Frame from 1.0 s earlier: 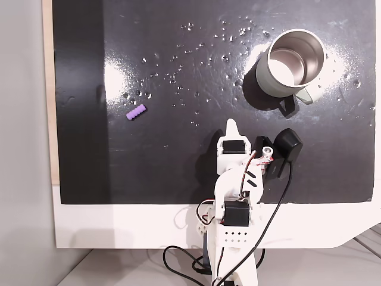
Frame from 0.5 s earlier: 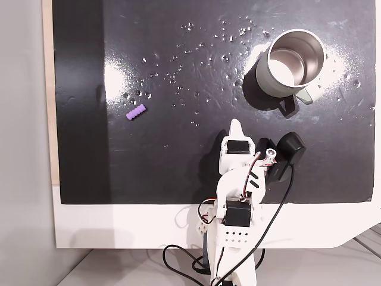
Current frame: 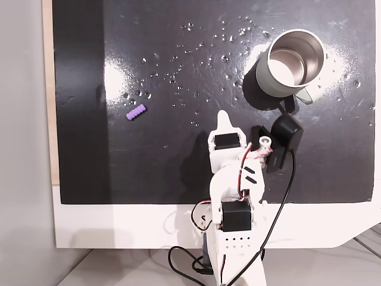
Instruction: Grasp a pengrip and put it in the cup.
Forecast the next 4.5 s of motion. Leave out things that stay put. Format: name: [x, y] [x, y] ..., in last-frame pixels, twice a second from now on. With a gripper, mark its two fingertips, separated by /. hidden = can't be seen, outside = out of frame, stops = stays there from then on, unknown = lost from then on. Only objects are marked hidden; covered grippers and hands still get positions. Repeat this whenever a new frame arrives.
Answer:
purple ribbed pen grip: [136, 112] [136, 112] hidden hidden hidden hidden hidden hidden hidden [282, 65]
gripper: [223, 116]/[223, 116] [188, 84]/[188, 84] [148, 86]/[148, 86] [137, 100]/[137, 100] [136, 110]/[131, 99] [141, 115]/[136, 103] [138, 117]/[138, 116] [135, 95]/[134, 95] [198, 70]/[198, 69] [293, 69]/[294, 69]

